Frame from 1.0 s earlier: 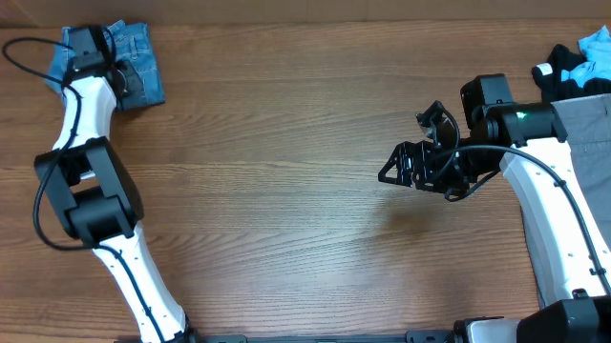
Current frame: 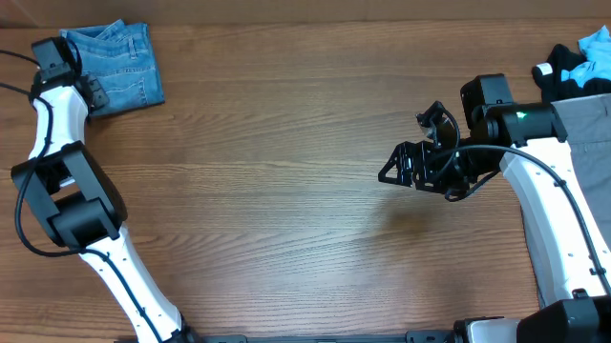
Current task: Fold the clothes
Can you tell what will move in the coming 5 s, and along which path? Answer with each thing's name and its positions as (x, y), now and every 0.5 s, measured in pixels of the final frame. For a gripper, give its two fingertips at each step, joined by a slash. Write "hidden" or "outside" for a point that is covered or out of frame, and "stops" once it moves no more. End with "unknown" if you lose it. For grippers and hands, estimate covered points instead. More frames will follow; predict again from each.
robot's left gripper: (76, 106)/(89, 101) (43, 74)/(91, 48) (93, 105)/(152, 86) (153, 213)/(207, 209) (175, 233)/(221, 227) (179, 238)/(223, 231) stops
robot's right gripper: (380, 179)/(416, 186) (382, 166)/(416, 170) (407, 203)/(450, 194) (404, 209)/(444, 204) (400, 183)/(437, 186) (391, 177)/(427, 187) (383, 158)/(412, 160) (387, 161)/(422, 145) (430, 185)/(483, 163) (436, 208)/(496, 184) (425, 203)/(480, 180)

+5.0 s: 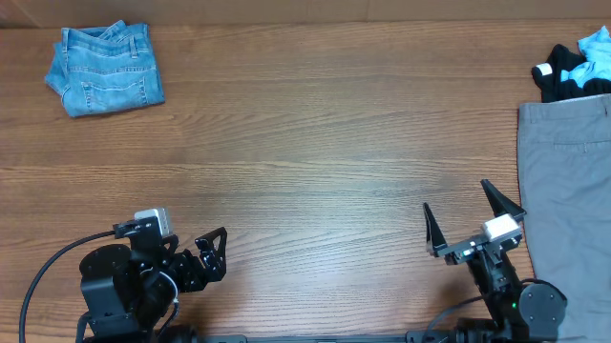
robot's left gripper: (179, 239)/(223, 231) (179, 239)/(223, 231) (179, 239)/(223, 231) (179, 239)/(223, 231) (178, 240)/(223, 232) (197, 213)/(241, 221) (183, 198)/(233, 208) (162, 200)/(215, 204) stops
robot's right gripper: (425, 203)/(480, 180) (448, 189)/(500, 187) (459, 189)/(508, 196) stops

